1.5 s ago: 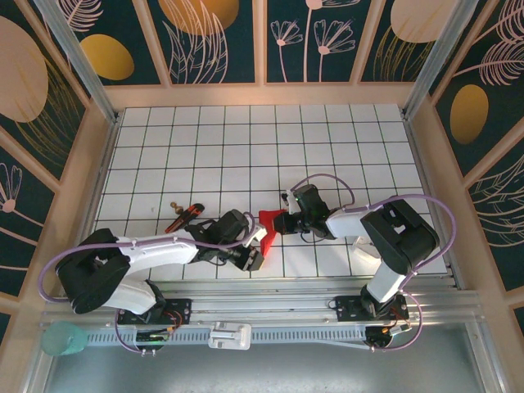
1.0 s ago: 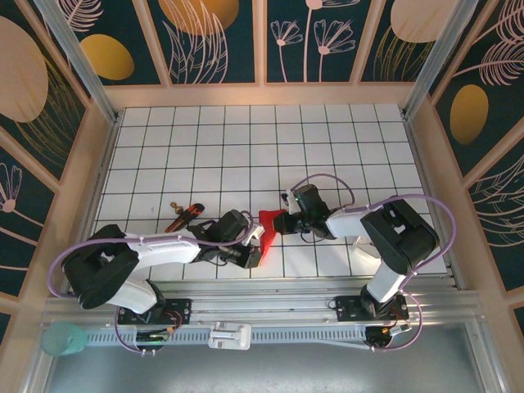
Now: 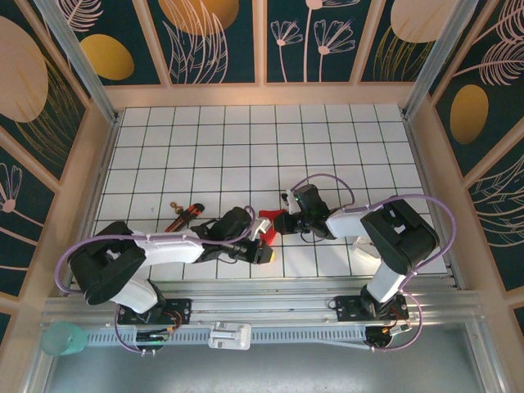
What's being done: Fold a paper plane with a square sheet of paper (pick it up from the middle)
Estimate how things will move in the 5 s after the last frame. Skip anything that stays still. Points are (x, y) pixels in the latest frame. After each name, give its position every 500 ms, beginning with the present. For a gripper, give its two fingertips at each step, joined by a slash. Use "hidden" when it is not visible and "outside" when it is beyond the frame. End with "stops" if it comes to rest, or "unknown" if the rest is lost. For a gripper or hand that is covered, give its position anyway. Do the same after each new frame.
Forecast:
robot's left gripper: (273, 257)/(273, 257) (267, 254)/(267, 254) (264, 254)/(265, 255) (264, 255)/(264, 256) (261, 256)/(262, 256) (257, 259)/(257, 259) (251, 257)/(256, 258) (251, 254)/(262, 255) (255, 254)/(260, 255) (257, 254)/(263, 256) (261, 256)/(264, 256)

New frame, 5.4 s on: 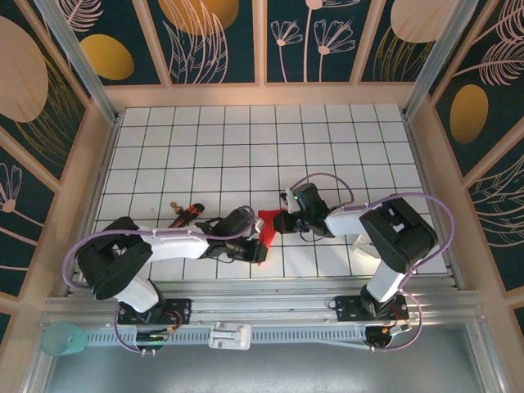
robot's left gripper: (259, 255)/(265, 256) (274, 249)/(276, 249) (267, 253)/(267, 253) (265, 255)/(265, 255) (264, 254)/(264, 254) (264, 255)/(264, 255) (264, 255)/(264, 255) (264, 255)/(264, 255) (264, 255)/(264, 255) (264, 255)/(264, 255) (264, 240)/(272, 240)
robot's right gripper: (274, 225)/(274, 225) (274, 225)/(274, 225) (274, 225)/(274, 225) (274, 225)/(274, 225) (270, 222)/(272, 222) (268, 242)/(269, 242) (264, 241)/(264, 241) (268, 234)/(269, 234) (272, 226)/(272, 226) (281, 209)/(281, 209) (293, 193)/(296, 194)

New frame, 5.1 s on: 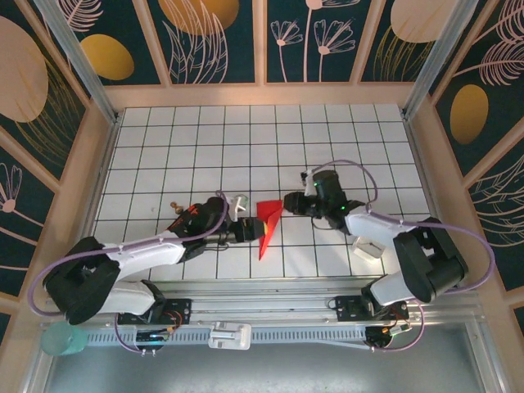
red folded paper plane: (268, 220) (267, 220) (269, 221) (279, 228) (279, 228) (279, 228) (279, 228) (278, 227) (274, 223) (270, 221) (269, 220)
robot's left gripper: (257, 230)/(266, 229) (242, 228)/(251, 225) (241, 228)/(249, 225) (257, 233)/(266, 230) (263, 230)/(272, 227) (264, 228)/(271, 225) (268, 222)/(272, 220) (270, 221)/(270, 221) (260, 221)/(260, 220) (255, 217)/(256, 216) (247, 213)/(255, 208)
robot's right gripper: (284, 202)/(289, 202) (263, 225)/(280, 226) (274, 224)/(283, 225) (285, 227)/(287, 227) (284, 228)/(286, 228) (285, 227)/(286, 227) (286, 228)/(287, 228) (289, 222)/(290, 223) (287, 221)/(288, 221) (284, 215)/(285, 215) (282, 206)/(291, 210)

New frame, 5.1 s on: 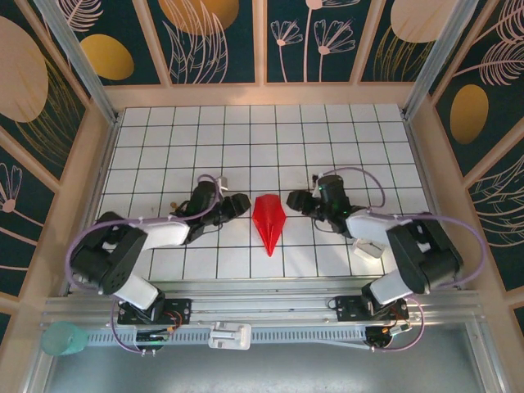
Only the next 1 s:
robot's left gripper: (240, 207)/(249, 202) (152, 177)/(181, 169) (134, 183)/(163, 176)
robot's right gripper: (289, 200)/(299, 204) (350, 167)/(377, 179) (362, 176)/(389, 185)

